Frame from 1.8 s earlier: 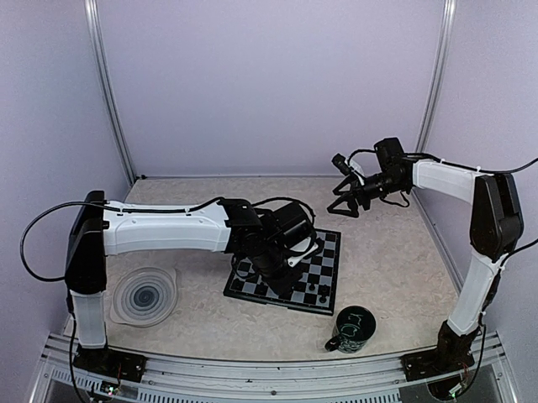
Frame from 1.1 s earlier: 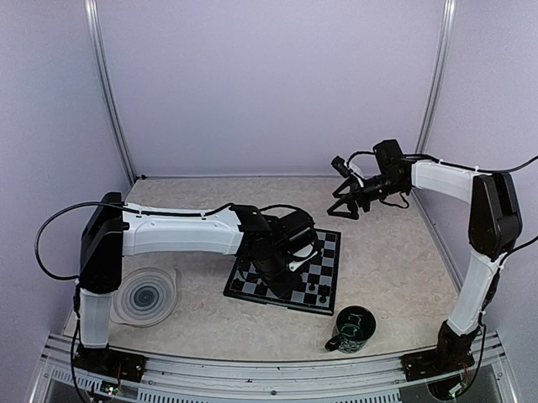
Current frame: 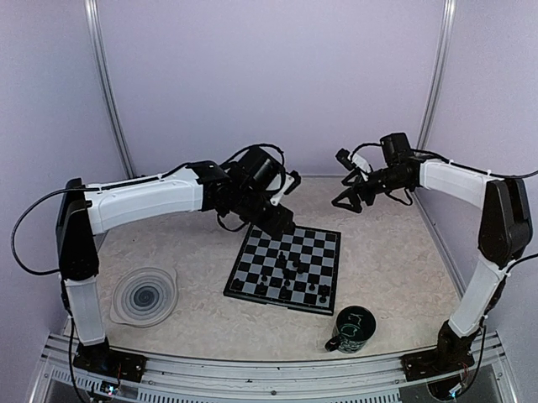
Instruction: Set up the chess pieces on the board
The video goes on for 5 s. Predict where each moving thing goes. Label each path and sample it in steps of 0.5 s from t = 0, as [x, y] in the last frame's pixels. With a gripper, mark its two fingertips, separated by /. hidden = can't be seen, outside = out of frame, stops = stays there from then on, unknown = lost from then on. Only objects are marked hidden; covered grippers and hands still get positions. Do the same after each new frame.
black chess bishop: [287, 235] [283, 230] [279, 225] [256, 232] [229, 242] [217, 247] [218, 248] [224, 257] [227, 263] stops
robot's left gripper: [275, 219]/[291, 229] [266, 219]/[281, 225] [258, 213]/[275, 217] [255, 221]/[271, 225] [229, 236]/[244, 237] [206, 234]/[221, 234] [211, 238]/[222, 237] [216, 244]/[229, 244] [213, 250]/[225, 252] [212, 259]/[223, 263] [218, 263]/[228, 268]
robot's right gripper: [333, 203]/[344, 184] [321, 197]/[324, 184] [297, 235]/[296, 223] [295, 233]/[294, 220] [304, 239]/[303, 227] [309, 239]/[308, 226] [309, 239]/[308, 227] [308, 244]/[307, 233] stops

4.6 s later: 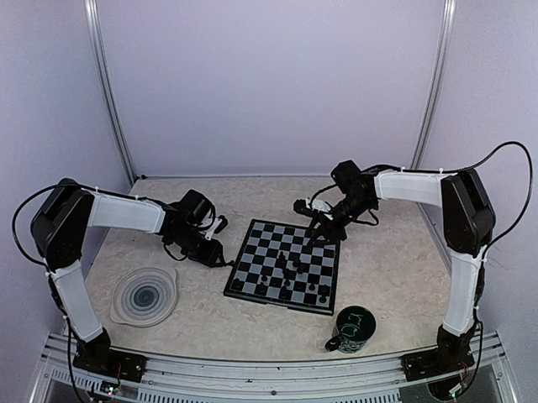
black chess bishop: [227, 264] [229, 264] [230, 263] hidden hidden [230, 259] [256, 251] hidden hidden [289, 224] [289, 224]
robot's left gripper: [213, 260]/[223, 264] [219, 263]/[228, 267] [217, 261]/[228, 270] [225, 261]/[231, 269] [228, 265]/[230, 269] [224, 265]/[226, 267] [250, 257]/[252, 258] [257, 263]/[259, 263] [257, 259]/[261, 261] [248, 220]/[256, 228] [283, 213]/[293, 220]
robot's right gripper: [309, 246]/[307, 236] [308, 247]/[307, 237] [309, 249]/[307, 239] [309, 249]/[307, 239] [309, 249]/[307, 239] [300, 246]/[298, 235] [274, 253]/[268, 236] [269, 261]/[262, 245] [267, 258]/[264, 252] [292, 225]/[291, 220] [291, 230]/[289, 226]

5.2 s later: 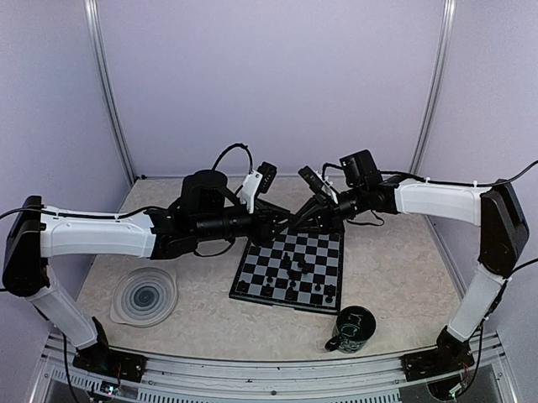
black chess bishop: [288, 223] [286, 228] hidden hidden [278, 291] stops
black chess pawn: [286, 257] [286, 257] hidden hidden hidden hidden [286, 257] [286, 257] [286, 257] [285, 256] [272, 255]
robot's left gripper: [288, 213]/[295, 218] [282, 223]/[285, 226] [280, 276]/[282, 279] [280, 287]/[283, 291] [280, 286]/[283, 292] [280, 284]/[285, 291] [273, 201]/[282, 209] [280, 239]/[288, 242] [281, 249]/[289, 251] [283, 253]/[289, 255] [275, 252]/[277, 253]
robot's right gripper: [291, 230]/[289, 226] [312, 220]/[309, 211] [333, 203]/[333, 192] [333, 205]/[333, 194] [333, 205]/[333, 194] [334, 206]/[333, 194] [332, 206]/[333, 196] [337, 217]/[339, 207] stops

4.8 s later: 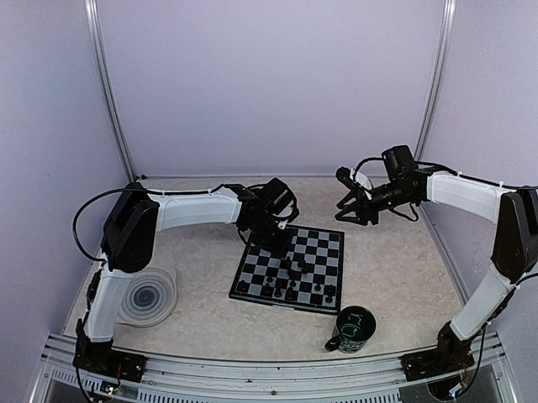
black chess pawn: [283, 255] [257, 254] [249, 267] [246, 273] stops
black chess pawn: [288, 263] [288, 263] [288, 263] [288, 263] [288, 263] [288, 263] [288, 263] [288, 263] [275, 265] [262, 273] [257, 278]
robot's left gripper: [283, 252]/[285, 253] [260, 250]/[262, 251] [251, 265]/[253, 266] [247, 272]/[249, 273] [244, 273]/[250, 276] [251, 254]/[260, 259] [281, 249]/[290, 254] [287, 257]/[291, 259] [277, 260]/[279, 261] [259, 274]/[261, 275] [258, 274]/[262, 276]
robot's right gripper: [337, 218]/[338, 207] [336, 219]/[338, 209] [334, 222]/[336, 212] [334, 223]/[335, 213] [333, 225]/[334, 215] [332, 225]/[334, 215] [333, 225]/[335, 215] [333, 227]/[335, 217] [333, 228]/[334, 218] [330, 231]/[332, 220] [330, 232]/[331, 221]

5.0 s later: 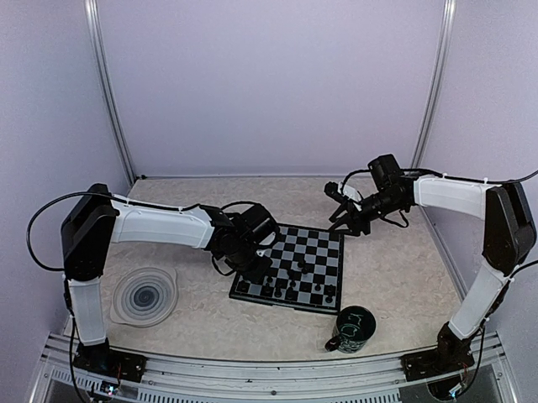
black chess pawn: [291, 273] [291, 273] [291, 273] [291, 273] [286, 280] stops
black chess knight: [301, 263] [301, 263] [301, 263] [301, 263] [301, 263] [301, 263] [301, 263] [301, 263] [301, 263] [300, 263] [303, 240]
robot's left gripper: [259, 274]/[262, 276] [257, 263]/[265, 268] [288, 220]/[297, 225] [289, 256]/[299, 261] [283, 267]/[294, 271] [282, 262]/[293, 267] [293, 250]/[303, 254] [293, 261]/[303, 265] [292, 262]/[300, 266] [294, 264]/[300, 267] [286, 255]/[290, 259]
robot's right gripper: [330, 232]/[331, 221] [330, 233]/[332, 221] [335, 231]/[337, 221] [345, 220]/[349, 210] [345, 221]/[349, 210] [344, 224]/[347, 213] [344, 224]/[347, 214] [344, 227]/[346, 216] [344, 228]/[346, 218] [344, 229]/[346, 219] [337, 209]/[341, 200]

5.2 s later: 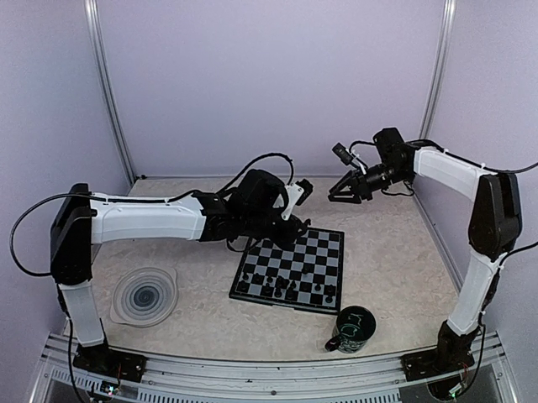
black chess knight: [306, 224] [314, 231] [313, 231] [321, 248] [315, 296] stops
robot's left gripper: [300, 229]/[304, 232] [310, 232]/[314, 236] [307, 232]/[313, 236] [285, 212]/[298, 222] [239, 179]/[267, 193] [236, 166]/[260, 177] [246, 177]/[267, 189] [250, 179]/[269, 189] [284, 228]/[299, 237] [294, 256]/[309, 265] [295, 265]/[308, 272]
robot's right gripper: [330, 199]/[331, 194] [313, 228]/[313, 226] [313, 229]/[313, 228] [322, 247]/[322, 245] [316, 296]/[315, 294] [313, 297]/[313, 295] [314, 300]/[312, 294] [314, 248]/[314, 238] [343, 229]/[346, 221] stops

